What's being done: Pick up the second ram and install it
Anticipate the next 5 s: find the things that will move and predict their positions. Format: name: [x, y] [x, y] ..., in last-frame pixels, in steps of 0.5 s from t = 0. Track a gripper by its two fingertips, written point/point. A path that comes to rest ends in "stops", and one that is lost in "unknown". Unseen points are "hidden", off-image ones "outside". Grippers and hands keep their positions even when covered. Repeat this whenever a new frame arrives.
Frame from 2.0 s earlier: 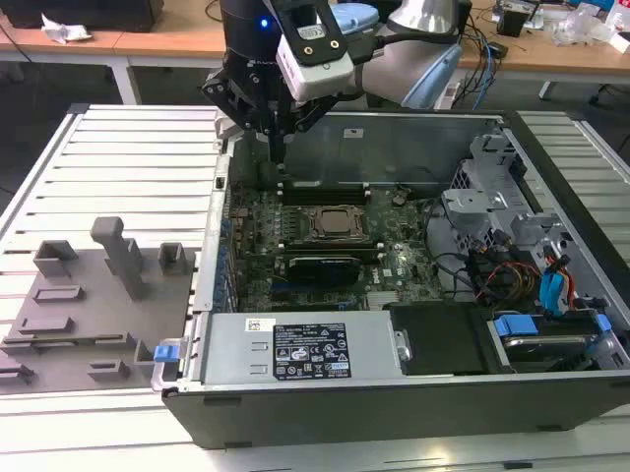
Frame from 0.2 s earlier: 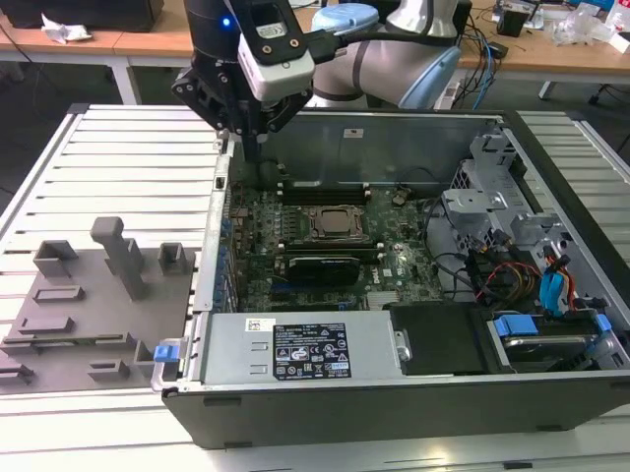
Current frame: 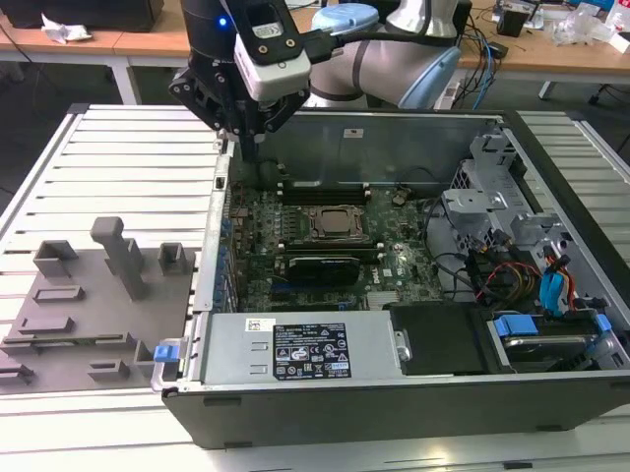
gripper: [226, 183]/[225, 183] [217, 183]/[217, 183] [208, 183]/[208, 183] [200, 184]/[199, 184] [185, 184]/[185, 184] [165, 185]/[164, 185] [153, 186]/[152, 186] [140, 186]/[139, 186] [131, 187]/[130, 187] [115, 188]/[114, 188] [101, 188]/[101, 188]

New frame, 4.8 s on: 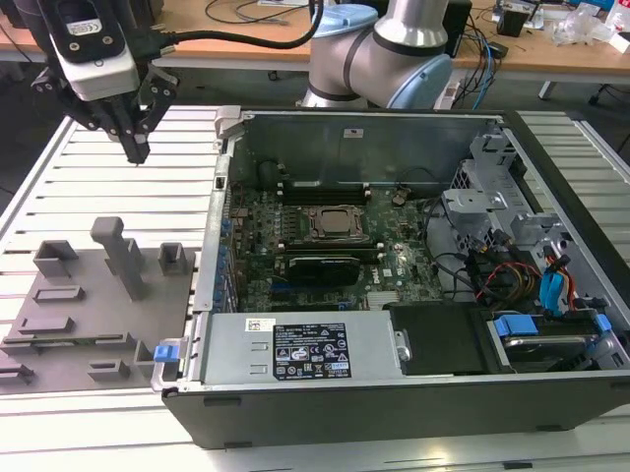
gripper: [108, 188]/[108, 188] [94, 188]/[93, 188] [83, 189]/[82, 189] [73, 190]/[73, 190] [64, 190]/[63, 190] [54, 190]/[53, 190] [42, 191]/[42, 191] [35, 191]/[35, 191] [22, 192]/[22, 192] [4, 193]/[4, 193] outside

